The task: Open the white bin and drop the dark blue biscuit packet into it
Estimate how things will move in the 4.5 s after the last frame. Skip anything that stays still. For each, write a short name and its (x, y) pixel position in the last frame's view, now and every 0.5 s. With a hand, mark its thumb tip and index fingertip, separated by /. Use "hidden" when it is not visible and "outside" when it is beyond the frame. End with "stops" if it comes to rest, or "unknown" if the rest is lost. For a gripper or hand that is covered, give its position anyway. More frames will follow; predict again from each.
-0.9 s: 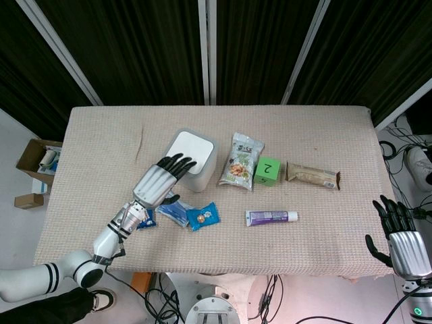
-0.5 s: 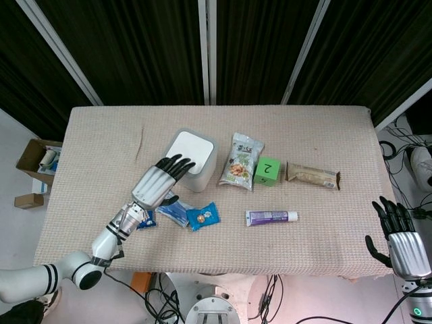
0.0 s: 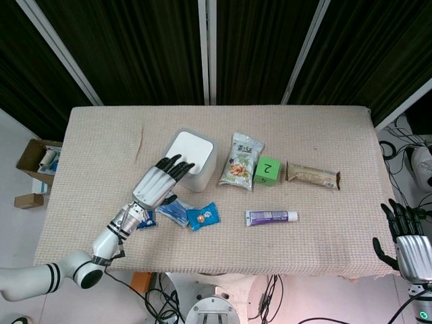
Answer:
dark blue biscuit packet: (145, 213) (145, 213) (145, 213) (145, 213) (148, 209) (149, 211) (142, 197) (168, 166) (201, 154) (186, 161)
left robot hand: (176, 196)/(194, 164) (174, 194)/(192, 161) (150, 214)/(165, 181) (154, 228)/(167, 194) (150, 226)/(161, 194) (147, 219)/(155, 202) (143, 206)/(147, 188) (167, 176)/(173, 156) (200, 163)/(207, 142) (187, 177)/(198, 132)
right robot hand: (375, 238)/(381, 204) (375, 238)/(381, 203) (372, 237)/(379, 203) (375, 238)/(381, 204) (373, 238)/(379, 204) (373, 238)/(379, 205) (375, 238)/(381, 203) (377, 236)/(384, 202) (383, 236)/(392, 201) (387, 236)/(397, 202)

